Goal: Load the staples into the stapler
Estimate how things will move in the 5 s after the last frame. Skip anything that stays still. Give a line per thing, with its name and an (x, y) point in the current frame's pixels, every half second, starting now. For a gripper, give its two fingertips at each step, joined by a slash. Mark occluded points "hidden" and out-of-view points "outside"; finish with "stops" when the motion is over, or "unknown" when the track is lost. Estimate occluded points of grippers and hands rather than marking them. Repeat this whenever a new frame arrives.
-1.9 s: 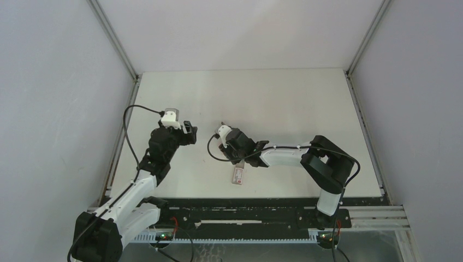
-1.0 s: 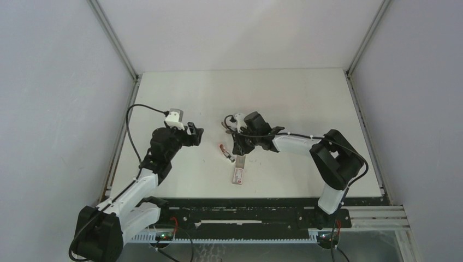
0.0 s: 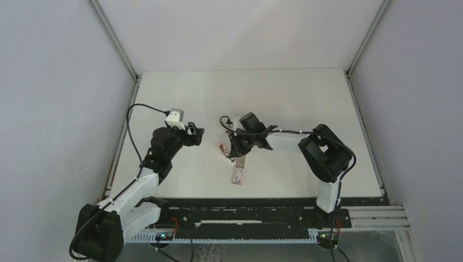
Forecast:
silver staple strip: hidden hidden hidden (231, 153) (251, 149) (254, 152) (256, 151) hidden hidden hidden hidden
robot's right gripper: (230, 156)/(232, 155) (230, 157)/(231, 156) (231, 156)/(231, 156) (231, 151)/(231, 151) (251, 144)/(252, 144) (254, 148)/(254, 148) (256, 146)/(258, 146) (256, 150)/(261, 148) (255, 149)/(259, 146) stops

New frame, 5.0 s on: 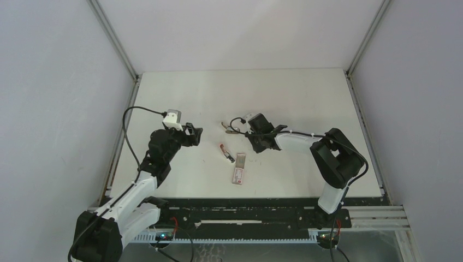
robot's right gripper: (255, 148)/(256, 148) (247, 148)/(248, 147) (230, 152)/(231, 152) stops

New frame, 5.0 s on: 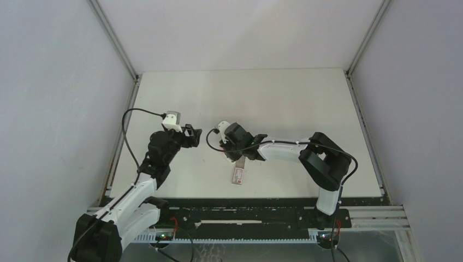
robot's left gripper: (186, 127)/(200, 129) (186, 127)/(200, 129) (186, 127)/(200, 129) (186, 127)/(200, 129) (186, 127)/(200, 129) (186, 127)/(200, 129) (186, 127)/(200, 129) (187, 127)/(201, 129) (198, 134)/(210, 137) (214, 145)/(222, 148) (217, 144)/(223, 147)

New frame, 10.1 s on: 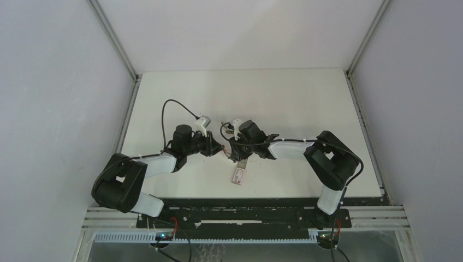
robot's left gripper: (222, 146)/(224, 147) (216, 141)/(224, 144) (202, 135)/(213, 137) (194, 134)/(206, 136) (194, 134)/(205, 136) (194, 135)/(205, 136) (194, 135)/(205, 136) (194, 133)/(205, 135) (215, 139)/(220, 145) (233, 150)/(234, 155) (235, 150)/(234, 154)
robot's right gripper: (232, 157)/(235, 154) (232, 154)/(237, 151) (240, 153)/(245, 152) (241, 160)/(246, 159) (242, 159)/(245, 159) (241, 160)/(245, 160) (241, 158)/(244, 158) (240, 153)/(241, 153) (236, 141)/(237, 141) (235, 143)/(235, 142) (231, 147)/(232, 146)

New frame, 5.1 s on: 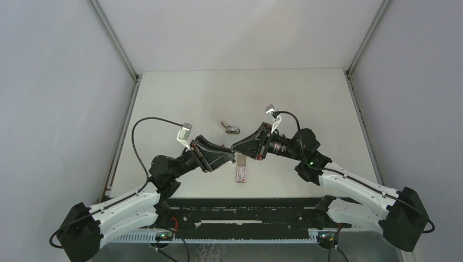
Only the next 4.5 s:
silver staple strip: (232, 151) (231, 151) (232, 152) (237, 158) hidden hidden hidden hidden (258, 172) (258, 172)
robot's left gripper: (235, 151)/(234, 154) (235, 152)/(235, 153) (236, 153)/(236, 153) (238, 160)/(239, 161) (251, 168)/(252, 169) (255, 177)/(256, 178) (257, 177)/(258, 179) (253, 171)/(257, 178) (250, 164)/(255, 170) (229, 135)/(242, 142)
robot's right gripper: (231, 147)/(232, 146) (230, 149)/(230, 148) (230, 151)/(231, 146) (247, 138)/(252, 133) (271, 140)/(280, 138) (284, 143)/(293, 142) (285, 143)/(294, 142) (284, 143)/(294, 142) (283, 146)/(292, 145) (272, 159)/(280, 158)

